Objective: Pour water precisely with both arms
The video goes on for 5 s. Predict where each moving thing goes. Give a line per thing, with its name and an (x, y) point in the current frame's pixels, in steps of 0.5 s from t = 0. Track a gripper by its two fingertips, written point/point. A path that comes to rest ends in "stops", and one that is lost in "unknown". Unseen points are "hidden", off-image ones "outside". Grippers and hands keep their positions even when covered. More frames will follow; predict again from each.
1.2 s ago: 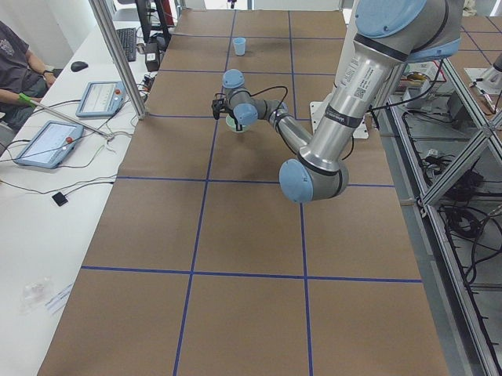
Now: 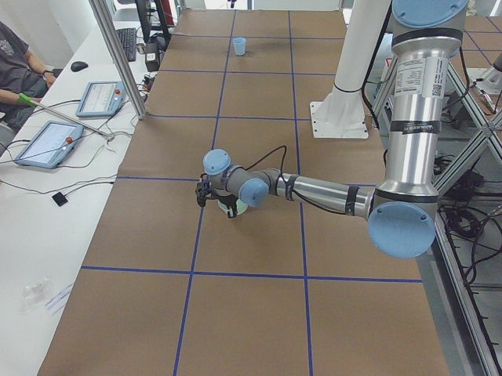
pale green bowl: (233, 205) (233, 211) (233, 217) (233, 222) hidden hidden hidden (233, 222) hidden hidden hidden
robot's left gripper: (235, 214)/(235, 213) (234, 221)/(233, 220) (233, 231)/(231, 220) (221, 241)/(222, 218) (215, 255)/(219, 229) (204, 267)/(208, 241) (201, 267)/(204, 241) (203, 266)/(206, 239) (209, 265)/(211, 238) stops
robot's right gripper: (233, 8)/(230, 1) (233, 7)/(230, 1) (233, 7)/(230, 0) (235, 7)/(232, 1) (238, 9)/(236, 3) (240, 12)/(239, 6) (241, 13)/(241, 7) (242, 11)/(242, 5) stops

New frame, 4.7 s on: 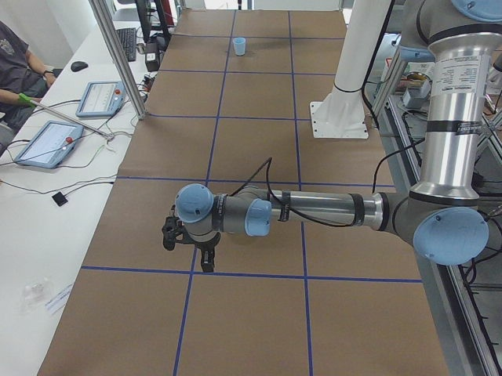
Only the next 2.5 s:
robot's left gripper: (211, 265)/(212, 237) (212, 266)/(213, 238) (212, 265)/(213, 237) (222, 270)/(223, 242) (239, 273)/(241, 245) (241, 270)/(243, 242)

